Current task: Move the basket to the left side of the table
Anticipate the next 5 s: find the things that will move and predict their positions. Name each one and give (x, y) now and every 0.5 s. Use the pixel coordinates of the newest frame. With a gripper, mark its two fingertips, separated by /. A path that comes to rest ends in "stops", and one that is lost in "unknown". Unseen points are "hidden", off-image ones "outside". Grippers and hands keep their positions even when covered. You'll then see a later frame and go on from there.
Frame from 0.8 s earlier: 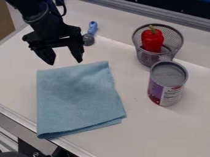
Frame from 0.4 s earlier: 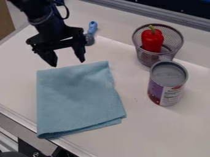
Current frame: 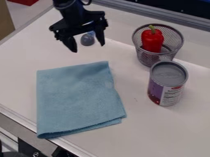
wire mesh basket: (158, 45) (158, 45) (158, 45) (158, 45) (158, 44) (155, 41) (142, 31) (119, 13) (117, 14) (117, 18) (118, 22)
red bell pepper: (152, 41) (152, 41) (152, 41) (152, 41) (152, 40) (150, 37) (137, 27) (115, 11) (113, 11) (113, 14) (114, 18)
black robot gripper: (75, 52)/(103, 46) (102, 50)/(129, 41) (121, 51)/(145, 41) (125, 55)/(144, 45) (131, 56)/(142, 49) (134, 52)/(139, 48) (125, 42)/(130, 38) (106, 26)/(111, 22) (106, 27)/(110, 23) (106, 29)/(110, 26) (107, 32)/(111, 29)

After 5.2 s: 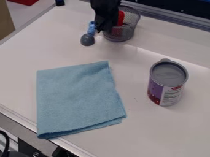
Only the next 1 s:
black robot gripper: (107, 33)/(112, 30) (104, 30)/(118, 17) (92, 25)/(114, 10)

